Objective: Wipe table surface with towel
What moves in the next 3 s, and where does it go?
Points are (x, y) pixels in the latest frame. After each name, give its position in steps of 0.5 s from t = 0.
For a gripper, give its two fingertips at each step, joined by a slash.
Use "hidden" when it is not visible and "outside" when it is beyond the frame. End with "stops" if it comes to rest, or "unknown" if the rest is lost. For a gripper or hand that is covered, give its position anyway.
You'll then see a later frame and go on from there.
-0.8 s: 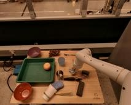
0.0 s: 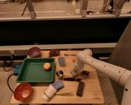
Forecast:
small blue-grey towel: (73, 73) (73, 74) (72, 74) (71, 75) (71, 76) (70, 76) (69, 76)
robot's right gripper: (75, 72)/(74, 72) (74, 73)/(73, 73) (73, 74)/(72, 74) (72, 75)/(71, 74) (72, 75)/(71, 75) (72, 75)/(71, 75) (71, 76)/(70, 75)

